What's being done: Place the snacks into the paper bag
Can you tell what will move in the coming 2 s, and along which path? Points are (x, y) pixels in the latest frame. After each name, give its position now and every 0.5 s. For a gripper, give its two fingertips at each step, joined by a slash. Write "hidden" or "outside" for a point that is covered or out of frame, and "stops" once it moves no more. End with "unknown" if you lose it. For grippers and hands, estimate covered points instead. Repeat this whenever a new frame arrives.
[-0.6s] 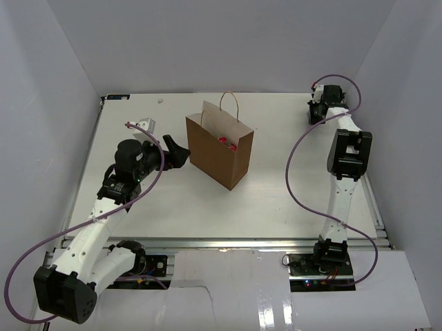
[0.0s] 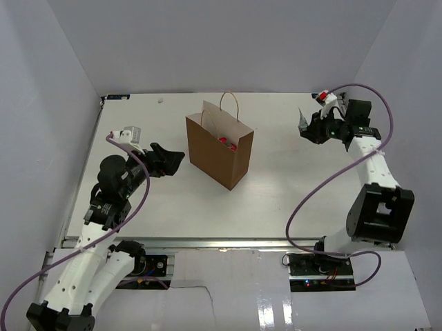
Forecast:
silver snack packet: (303, 121) (252, 113) (229, 112) hidden hidden
robot's left gripper: (164, 152)/(183, 153) (163, 160)/(181, 161) (162, 169)/(178, 169) (161, 161)/(178, 161) (149, 161)/(170, 159)
robot's right gripper: (301, 133)/(302, 133) (246, 122)/(247, 121) (228, 127)/(229, 124) (243, 127)/(255, 112) (305, 150)/(329, 146)

